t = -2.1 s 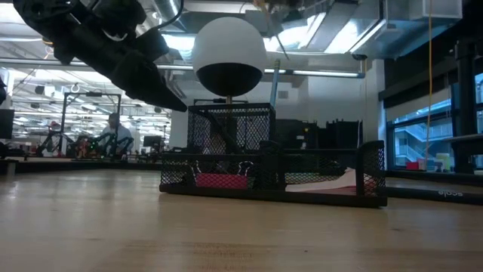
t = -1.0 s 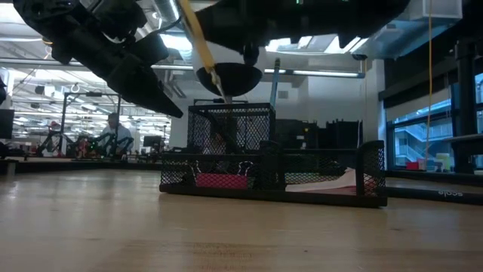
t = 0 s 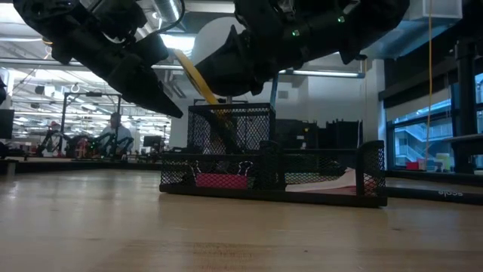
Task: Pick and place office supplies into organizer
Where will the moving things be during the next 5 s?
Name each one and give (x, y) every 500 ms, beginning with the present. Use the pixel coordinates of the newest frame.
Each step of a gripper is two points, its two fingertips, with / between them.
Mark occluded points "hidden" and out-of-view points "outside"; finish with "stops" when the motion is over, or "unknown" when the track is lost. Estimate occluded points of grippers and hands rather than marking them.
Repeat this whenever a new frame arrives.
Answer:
yellow-handled scissors: (207, 97) (207, 108) stops
black pen: (436, 196) (436, 196) (436, 196) (436, 196) (436, 196) (436, 196) (436, 196) (435, 187) (424, 142) (396, 87) (251, 26)
robot's right gripper: (191, 81)/(193, 85) (190, 75)/(195, 85) (232, 13)/(232, 30) (347, 86)/(350, 96) (374, 155)/(377, 161) (384, 211)/(384, 206) (393, 216)/(393, 214) (394, 216)/(394, 216) (400, 186)/(400, 185) (340, 96)/(340, 96) outside

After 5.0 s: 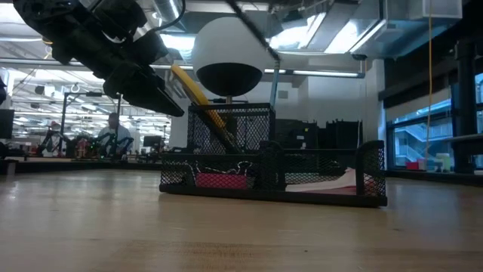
black pen: (251, 26) (235, 63) (239, 93) (243, 123) (241, 131) (238, 135) stops
light blue pen: (272, 116) (272, 116) (259, 119) (246, 122) (239, 125) (233, 128) stops
robot's left gripper: (183, 114)/(181, 115) (183, 114)/(181, 115) (182, 115)/(180, 115) (182, 115)/(180, 115) (182, 115)/(180, 115) (182, 115)/(180, 115) (182, 115)/(180, 115) (182, 115)/(180, 115) (182, 115)/(180, 115) (178, 121)/(176, 121) (174, 125)/(172, 126)
robot's right gripper: outside (217, 31)/(217, 32) (217, 58)/(218, 59) (218, 86)/(219, 87) (222, 99)/(223, 100) (220, 95)/(224, 98) (252, 62)/(257, 70) (281, 103)/(285, 103) (293, 125)/(298, 126) (281, 145)/(286, 144) (293, 150)/(295, 149)

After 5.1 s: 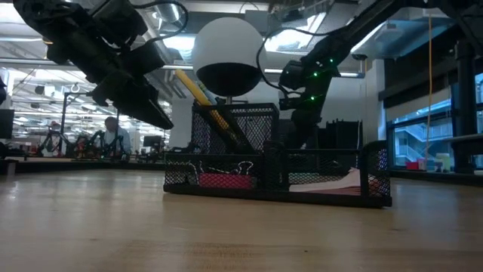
yellow-handled scissors: (211, 111) (211, 111) (211, 111) (211, 111) (211, 111) (211, 111) (211, 111) (209, 111) (204, 111) (196, 109) (195, 109)
black pen: (236, 137) (236, 137) (236, 137) (236, 137) (236, 137) (236, 137) (236, 137) (234, 137) (229, 137) (222, 137) (221, 137)
black mesh desk organizer: (272, 162) (272, 162) (272, 162) (272, 162) (272, 162) (272, 162) (272, 162) (270, 161) (264, 161) (257, 160) (257, 160)
robot's left gripper: (172, 127)/(170, 128) (170, 130)/(167, 130) (170, 130)/(167, 130) (170, 129)/(167, 130) (171, 129)/(168, 129) (168, 131)/(166, 131) (166, 133)/(164, 133) (166, 133)/(164, 133) (175, 124)/(169, 127) (185, 157)/(179, 163) (192, 168)/(189, 174)
robot's right gripper: (296, 152)/(298, 150) (299, 161)/(299, 160) (301, 174)/(300, 171) (305, 186)/(304, 184) (306, 187)/(306, 187) (327, 189)/(327, 189) (334, 195)/(334, 195) (332, 192)/(332, 192) (281, 188)/(281, 188) (267, 183)/(267, 183) (259, 180)/(259, 180)

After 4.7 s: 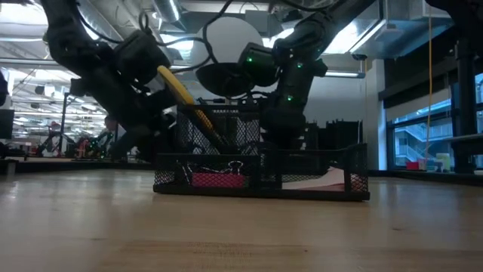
robot's left gripper: (188, 164)/(184, 170) (193, 176)/(190, 180) (195, 180)/(192, 184) (189, 185)/(188, 186) (186, 191)/(186, 191) stops
robot's right gripper: (264, 182)/(264, 182) (258, 180)/(258, 180) (259, 180)/(259, 180) (257, 179)/(257, 179) (260, 176)/(260, 176) (270, 128)/(270, 131) (278, 137)/(278, 140) (286, 152)/(285, 152) (289, 169)/(288, 167) (289, 185)/(287, 182) (288, 185)/(287, 184)

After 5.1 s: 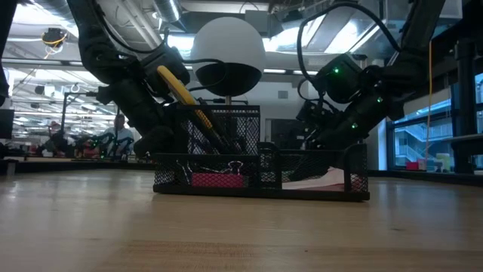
teal pencil: hidden hidden hidden (259, 125) (260, 72) (256, 53) (260, 42) (276, 56) (269, 83) (262, 91) (256, 100)
robot's left gripper: (189, 190)/(189, 190) (187, 170)/(184, 172) (140, 151)/(136, 151) (143, 119)/(138, 117) (154, 82)/(150, 77) (150, 71)/(145, 67) (139, 70)/(135, 66) (140, 74)/(136, 70) (137, 83)/(134, 79) (133, 92)/(130, 88) (133, 92)/(130, 89)
robot's right gripper: (288, 185)/(287, 184) (287, 183)/(286, 183) (278, 171)/(278, 171) (279, 121)/(279, 120) (291, 64)/(290, 63) (293, 30)/(292, 29) (304, 15)/(302, 13) (310, 28)/(308, 27) (289, 58)/(287, 57) (273, 67)/(270, 66) (256, 72)/(247, 66)

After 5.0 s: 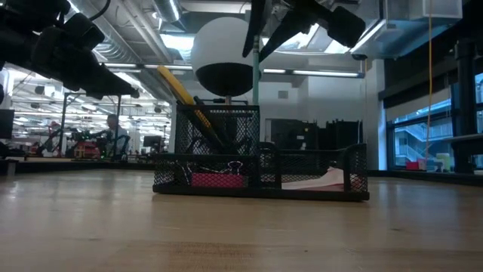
teal pencil: (256, 100) (231, 107) (217, 111) stops
robot's left gripper: (133, 92)/(130, 89) (131, 96)/(128, 93) (134, 93)/(131, 91) (131, 87)/(129, 85) (126, 82)/(125, 81) stops
robot's right gripper: (256, 72)/(247, 66) (243, 70)/(236, 64) (271, 18)/(267, 20) (302, 35)/(300, 37) (338, 76)/(338, 78) (356, 87)/(356, 89) (367, 85)/(368, 87) stops

